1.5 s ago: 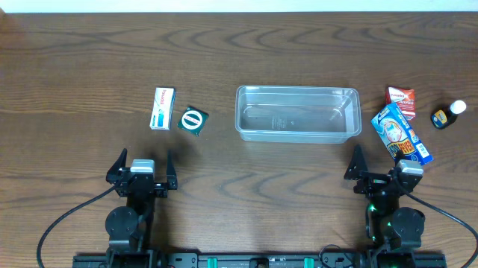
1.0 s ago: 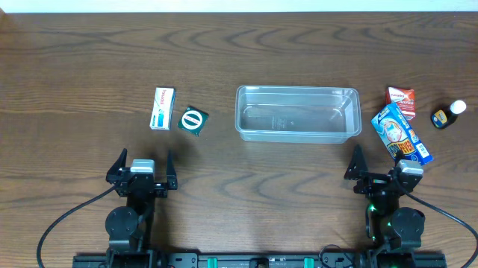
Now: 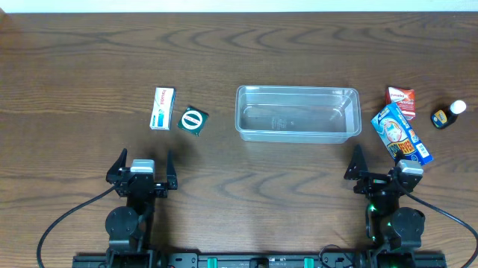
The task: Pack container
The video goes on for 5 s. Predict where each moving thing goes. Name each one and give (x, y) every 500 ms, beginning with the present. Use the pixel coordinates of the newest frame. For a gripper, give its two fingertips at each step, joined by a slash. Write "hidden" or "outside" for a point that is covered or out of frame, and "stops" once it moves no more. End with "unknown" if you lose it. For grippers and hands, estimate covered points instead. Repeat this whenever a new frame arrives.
robot's right gripper: (358, 147)/(395, 152) (358, 147)/(395, 152) (358, 147)/(395, 152) (358, 147)/(395, 152) (358, 147)/(395, 152) (359, 144)/(397, 147) (380, 123)/(428, 124) (388, 111)/(433, 105) (386, 116)/(425, 109) (395, 129)/(422, 124) (393, 137)/(411, 133)

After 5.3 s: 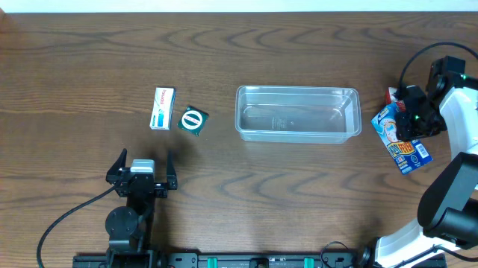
blue Kool Fever box: (402, 138) (402, 139) (403, 132) (399, 92) (349, 70) (332, 87) (322, 102) (324, 114) (325, 121) (321, 125) (320, 127)
robot's right gripper: (398, 136)/(410, 133) (401, 135)/(408, 133) (406, 132)/(406, 132) (407, 86)/(407, 86) (351, 69)/(352, 69) (326, 93)/(327, 92) (323, 97)/(323, 96) (325, 110)/(325, 110) (326, 118)/(326, 118) (320, 124)/(320, 124) (319, 130)/(319, 125)

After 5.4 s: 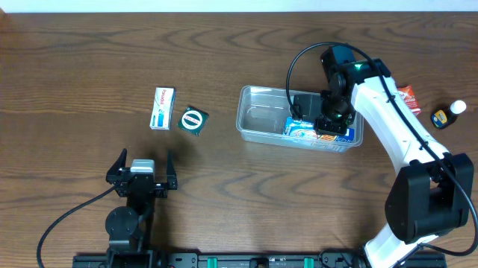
robot's right gripper: (318, 132)/(319, 121) (315, 124)/(317, 111) (312, 106)/(318, 93) (310, 99)/(316, 94) (321, 96)/(321, 96) (333, 134)/(333, 134) (332, 151)/(332, 151) (335, 142)/(335, 142) (335, 139)/(335, 139) (328, 140)/(328, 140) (391, 87)/(412, 87)

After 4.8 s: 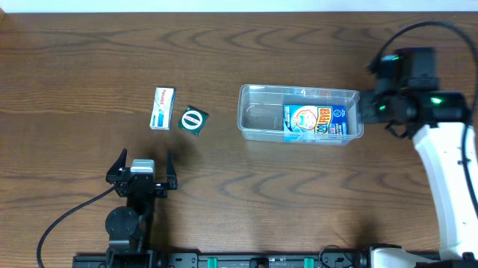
red Panadol box: hidden (403, 103) (403, 103) (403, 103) (403, 103) (401, 104) (400, 100) (399, 96) (370, 94) (324, 95) (278, 95)
robot's right gripper: (361, 105)/(373, 104) (405, 77)/(446, 75) (393, 84)/(431, 76) (387, 90)/(422, 83) (384, 93)/(417, 88) (382, 101)/(412, 98) (388, 99)/(410, 98) (390, 95)/(409, 95) (365, 75)/(385, 76) (284, 82)/(303, 79) (249, 91)/(269, 87)

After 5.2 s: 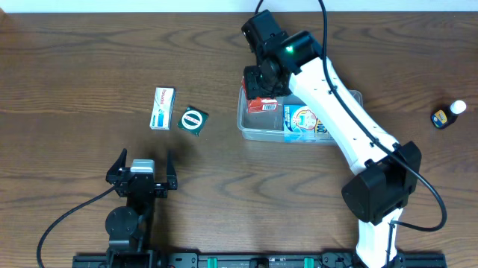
red Panadol box: (260, 95) (264, 106) (268, 118) (270, 117) (271, 117) (271, 118) stops
robot's right gripper: (251, 91)/(271, 89) (257, 110)/(276, 110) (259, 111)/(277, 111) (262, 111)/(280, 112) (263, 110)/(281, 110) (262, 110)/(281, 110) (261, 114)/(279, 113) (261, 115)/(279, 115) (260, 115)/(282, 114) (261, 115)/(282, 114) (264, 108)/(287, 107)

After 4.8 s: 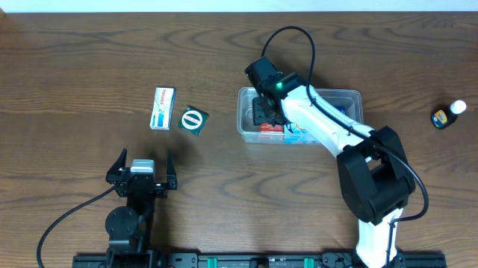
small dark bottle with white cap: (447, 115) (447, 115) (447, 115) (447, 115) (447, 115) (446, 115) (445, 115) (443, 113) (428, 95) (382, 76) (322, 92)
robot's right gripper: (260, 114)/(281, 113) (330, 84)/(357, 89) (438, 97)/(469, 111) (445, 101)/outside (444, 99)/(474, 103) (445, 103)/(459, 104) (447, 104)/(457, 106) (447, 104)/(456, 106) (446, 83)/(455, 85) (361, 55)/(370, 56) (283, 71)/(292, 71)

